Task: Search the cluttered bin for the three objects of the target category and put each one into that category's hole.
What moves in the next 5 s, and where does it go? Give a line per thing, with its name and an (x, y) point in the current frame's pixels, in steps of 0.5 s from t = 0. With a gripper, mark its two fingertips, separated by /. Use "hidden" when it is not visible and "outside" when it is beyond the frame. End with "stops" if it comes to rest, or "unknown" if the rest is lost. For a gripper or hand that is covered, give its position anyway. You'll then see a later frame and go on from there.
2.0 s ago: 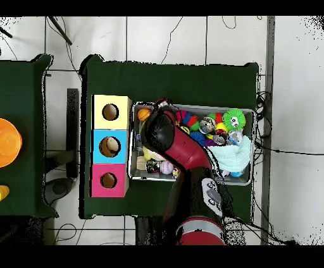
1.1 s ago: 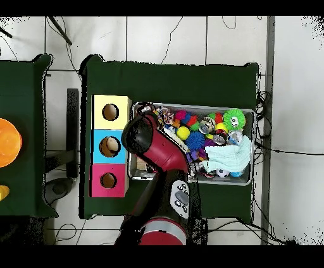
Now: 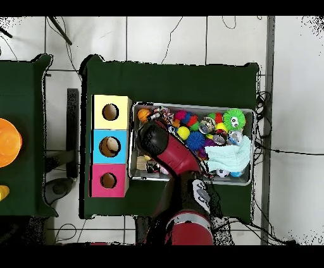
gripper: (161, 116)/(165, 124) (150, 131)/(155, 139) (151, 132)/(156, 140) (158, 130)/(163, 139) (159, 123)/(165, 130) (158, 111)/(166, 118) (164, 108)/(172, 114) (165, 113)/(172, 120) (162, 115)/(169, 122) (159, 117)/(166, 124) (160, 120)/(166, 127)

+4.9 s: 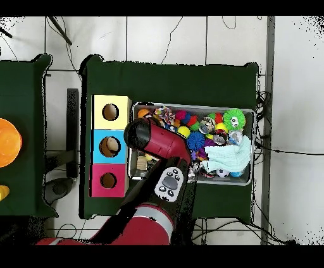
gripper: (159, 120)/(166, 126) (163, 123)/(169, 131) (164, 123)/(169, 131) (164, 123)/(169, 130) (167, 125)/(167, 125) (168, 125)/(168, 125) (166, 129)/(166, 129) (156, 138)/(156, 138) (155, 130)/(155, 130) (154, 129)/(154, 129) (153, 129)/(153, 129)

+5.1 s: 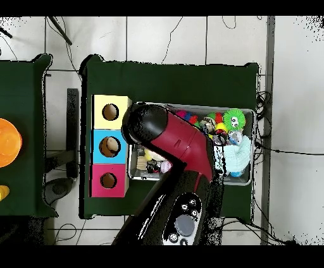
gripper: (153, 129)/(153, 129) (158, 132)/(158, 132) (148, 134)/(148, 134) (132, 148)/(132, 148) (130, 152)/(130, 152) (144, 154)/(144, 154) (150, 156)/(150, 156) (147, 157)/(147, 157) (143, 159)/(143, 159) (140, 159)/(140, 159) (137, 160)/(137, 160)

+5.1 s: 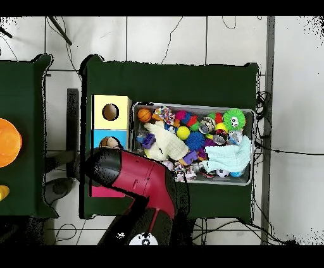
gripper: (136, 160)/(136, 160) (135, 161)/(135, 161) (136, 164)/(136, 164) (133, 174)/(133, 174) (124, 184)/(124, 184) (121, 186)/(121, 186) (123, 185)/(123, 185) (127, 182)/(127, 182) (128, 181)/(128, 181) stops

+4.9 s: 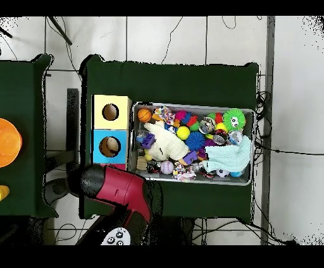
gripper: (127, 180)/(127, 180) (126, 179)/(126, 179) (123, 175)/(123, 175) (120, 169)/(124, 173) (118, 165)/(125, 173) (126, 165)/(134, 173) (169, 160)/(176, 168) (193, 158)/(201, 164) (194, 156)/(203, 161) (200, 143)/(209, 147) (225, 124)/(235, 128)

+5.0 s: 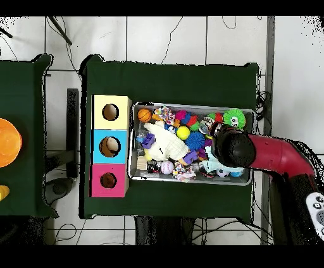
gripper: (220, 126)/(230, 130) (240, 121)/(251, 125) (232, 120)/(244, 123) (222, 123)/(233, 124) (220, 124)/(231, 126) (219, 124)/(230, 126) (215, 124)/(225, 126) (220, 132)/(231, 134) (235, 138)/(245, 140) stops

